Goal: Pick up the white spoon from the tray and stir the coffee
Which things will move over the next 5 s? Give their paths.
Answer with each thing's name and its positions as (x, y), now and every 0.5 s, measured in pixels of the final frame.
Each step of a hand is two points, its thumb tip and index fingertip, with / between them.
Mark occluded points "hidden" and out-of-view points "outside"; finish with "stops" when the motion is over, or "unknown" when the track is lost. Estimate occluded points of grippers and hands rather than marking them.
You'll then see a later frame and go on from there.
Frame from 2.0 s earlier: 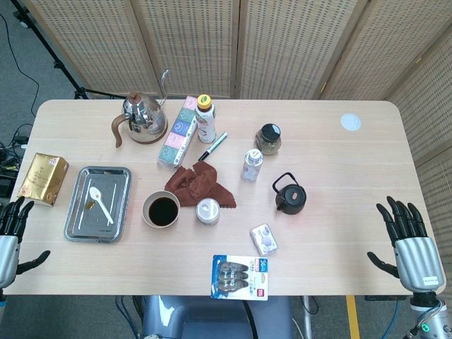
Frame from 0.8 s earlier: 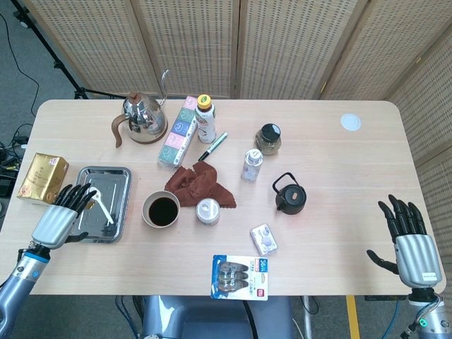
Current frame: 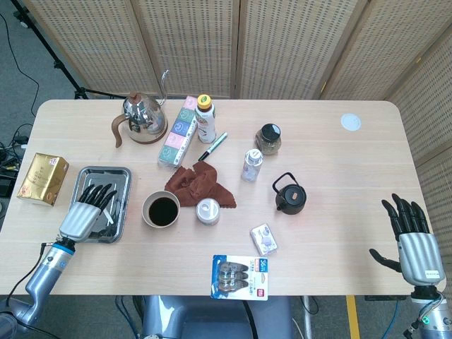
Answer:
left robot hand: (107, 230)/(116, 191) (109, 229)/(117, 190) (118, 227)/(127, 189) (125, 222)/(134, 183) (122, 218)/(131, 181) (111, 215)/(115, 188) (108, 205)/(108, 188) (109, 202)/(108, 189) (114, 201)/(112, 190) (116, 201)/(115, 192) (116, 201)/(116, 193)

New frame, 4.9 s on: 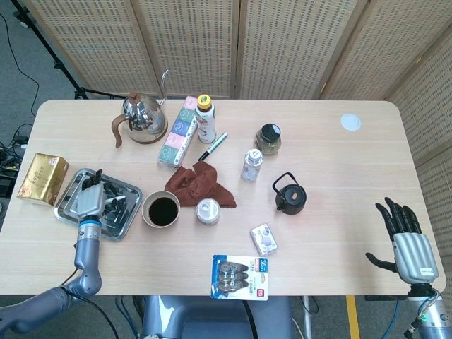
white plastic spoon: (105, 202) (105, 202) (105, 201) (105, 201) (105, 200) (107, 195) (116, 189) (126, 192) (144, 200) (150, 200) (158, 206)
left robot hand: (116, 201)/(116, 192) (117, 201)/(117, 194) (119, 201)/(119, 195) (120, 201)/(120, 196) (119, 201)/(119, 196) (122, 196)/(122, 191) (130, 195)/(132, 189) (141, 203)/(142, 196) (157, 209)/(159, 203) (163, 206)/(165, 200) (169, 205)/(170, 199)

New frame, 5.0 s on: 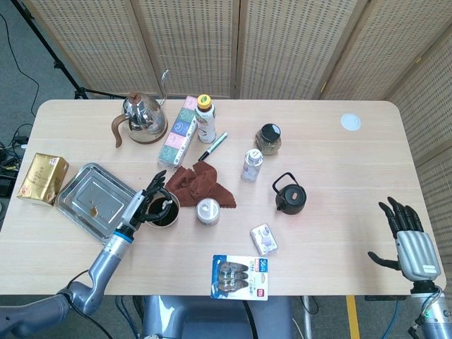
white plastic spoon: (158, 206) (163, 210) (162, 213) (157, 209) (159, 209) (160, 211) (160, 211) (161, 210) (167, 210) (164, 214) (160, 210)
left robot hand: (169, 205)/(170, 199) (176, 209)/(177, 203) (173, 212)/(174, 206) (166, 208)/(167, 203) (171, 205)/(171, 199) (169, 210)/(171, 204) (168, 211)/(169, 206) (170, 208)/(172, 203) (180, 208)/(182, 203) (175, 214)/(177, 209) (168, 208)/(169, 202)

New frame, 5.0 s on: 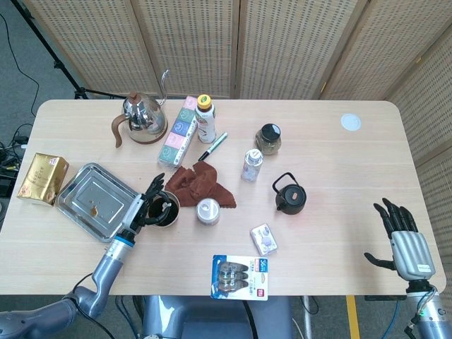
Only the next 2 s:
white plastic spoon: (160, 210) (165, 210) (172, 206) stops
left robot hand: (168, 208)/(169, 202) (178, 211)/(179, 206) (182, 220)/(178, 188) (166, 225)/(158, 177) (148, 225)/(141, 174)

